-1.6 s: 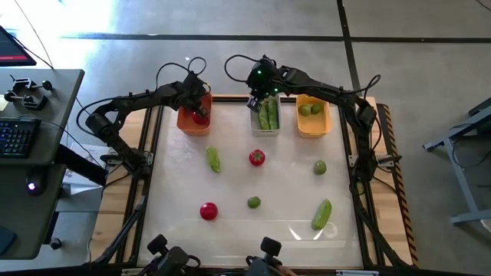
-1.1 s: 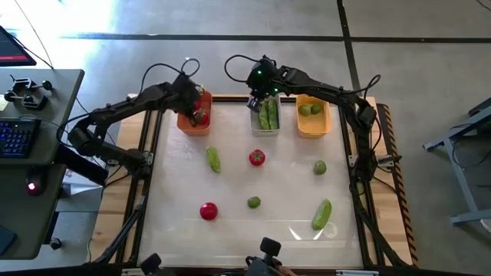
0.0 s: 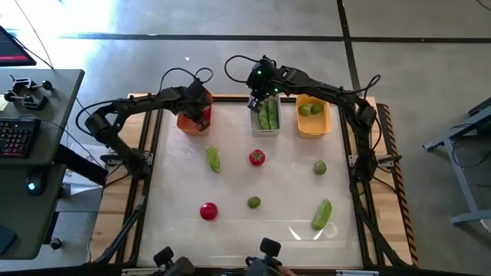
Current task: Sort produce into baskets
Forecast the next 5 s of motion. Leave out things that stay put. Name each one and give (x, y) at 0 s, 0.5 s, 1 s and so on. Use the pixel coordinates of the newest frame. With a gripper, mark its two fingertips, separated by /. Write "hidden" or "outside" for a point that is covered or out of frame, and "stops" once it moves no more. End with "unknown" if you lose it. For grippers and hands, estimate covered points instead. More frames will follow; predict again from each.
red tomato with green stem: (257, 158) (257, 158) (257, 158) (257, 158) (257, 158) (257, 158) (257, 158) (257, 158) (249, 151) (217, 125) (205, 113)
robot's left gripper: (200, 116)/(200, 116) (202, 111)/(202, 111) (198, 111)/(198, 111) (202, 105)/(202, 105) (205, 107)/(205, 107) (208, 116)/(208, 116) (208, 116)/(208, 116) (202, 112)/(202, 112) (195, 102)/(195, 102) (186, 91)/(186, 91) (183, 89)/(183, 89)
robot's right gripper: (251, 94)/(251, 94) (250, 95)/(250, 95) (244, 100)/(244, 100) (240, 102)/(240, 102) (247, 128)/(247, 128) (253, 158)/(255, 149) (253, 164)/(257, 149) (255, 166)/(257, 151) (248, 155)/(250, 143) (208, 127)/(211, 115) (205, 115)/(209, 104)

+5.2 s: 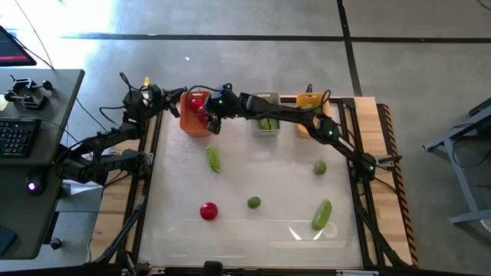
red tomato with green stem: (205, 113) (205, 118) (206, 120) (204, 122) (201, 125) (201, 125) (201, 125) (201, 125) (201, 125) (203, 124) (205, 123)
robot's left gripper: (184, 89)/(184, 89) (186, 91)/(186, 91) (186, 91)/(186, 91) (186, 92)/(186, 92) (187, 93)/(187, 93) (196, 103)/(196, 103) (204, 112)/(204, 112) (204, 111)/(204, 111) (198, 113)/(198, 113) (194, 123)/(194, 123) (198, 124)/(198, 124)
robot's right gripper: (205, 116)/(208, 106) (204, 122)/(208, 111) (205, 125)/(208, 113) (204, 126)/(209, 113) (209, 120)/(213, 108) (215, 119)/(215, 119) (218, 118)/(218, 118) (225, 122)/(225, 122) (249, 125)/(249, 125) (253, 127)/(253, 127) (253, 126)/(253, 126)

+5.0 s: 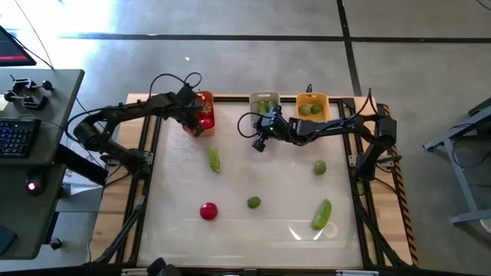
robot's left gripper: (198, 124)/(198, 124) (199, 119)/(199, 119) (203, 113)/(203, 113) (212, 124)/(212, 124) (216, 131)/(216, 131) (217, 130)/(217, 130) (217, 127)/(217, 127) stops
robot's right gripper: (253, 126)/(253, 126) (256, 126)/(256, 126) (255, 158)/(255, 155) (251, 199)/(252, 187) (253, 209)/(254, 196) (251, 204)/(252, 196) (277, 149)/(281, 144) (311, 114)/(317, 111) (313, 116)/(318, 113) (311, 118)/(321, 112) (303, 137)/(315, 132)

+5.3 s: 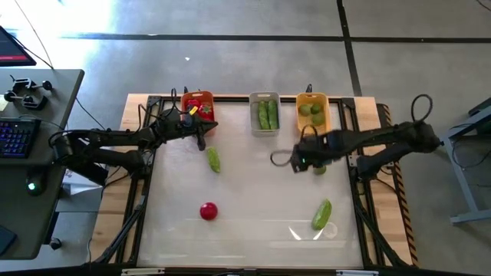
green cucumber: (322, 215) (322, 215) (322, 215) (322, 215) hidden hidden (265, 113) (260, 112) stops
robot's left gripper: (218, 123)/(218, 123) (220, 129)/(220, 129) (222, 134)/(222, 134) (223, 137)/(223, 137) (223, 137)/(223, 137) (223, 134)/(223, 134) (220, 127)/(220, 127) stops
robot's right gripper: (301, 165)/(313, 161) (312, 203)/(327, 206) (308, 220)/(323, 223) (316, 217)/(331, 221) (316, 217)/(327, 219) (303, 199)/(310, 200) (265, 131)/(271, 130) (254, 112)/(259, 111) (255, 114)/(260, 113) (251, 116)/(261, 113) (256, 111)/(257, 111)

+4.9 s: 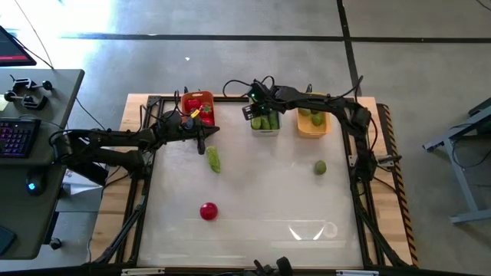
robot's left gripper: (220, 129)/(220, 129) (220, 129)/(220, 129) (219, 129)/(219, 129) (219, 129)/(219, 129) (219, 129)/(219, 129) (219, 131)/(219, 131) (219, 148)/(219, 148) (212, 178)/(212, 178) (205, 206)/(205, 206) (205, 216)/(203, 222) (209, 199)/(208, 215)
robot's right gripper: (255, 111)/(259, 109) (255, 114)/(255, 114) (268, 113)/(268, 113) (271, 116)/(271, 116) (275, 115)/(275, 115) (263, 113)/(263, 113) (246, 113)/(246, 113) (244, 130)/(244, 130) (255, 135)/(255, 135) (257, 138)/(257, 138) (258, 140)/(258, 140)

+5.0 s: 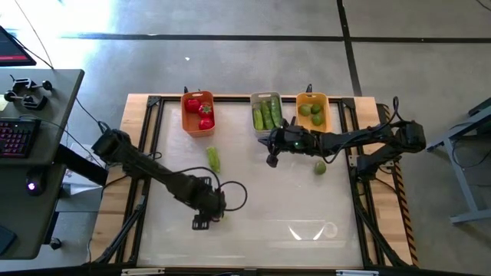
smooth red tomato: hidden (211, 212) (211, 210) (210, 207) (210, 203) hidden hidden hidden hidden hidden (195, 119)
robot's left gripper: (209, 199)/(208, 215) (209, 201)/(207, 217) (211, 204)/(209, 218) (209, 190)/(209, 199) (209, 184)/(209, 194) (210, 195)/(210, 211) (213, 196)/(213, 212) (212, 196)/(212, 208) (206, 174)/(208, 186) (187, 125)/(194, 134) (188, 112)/(196, 120)

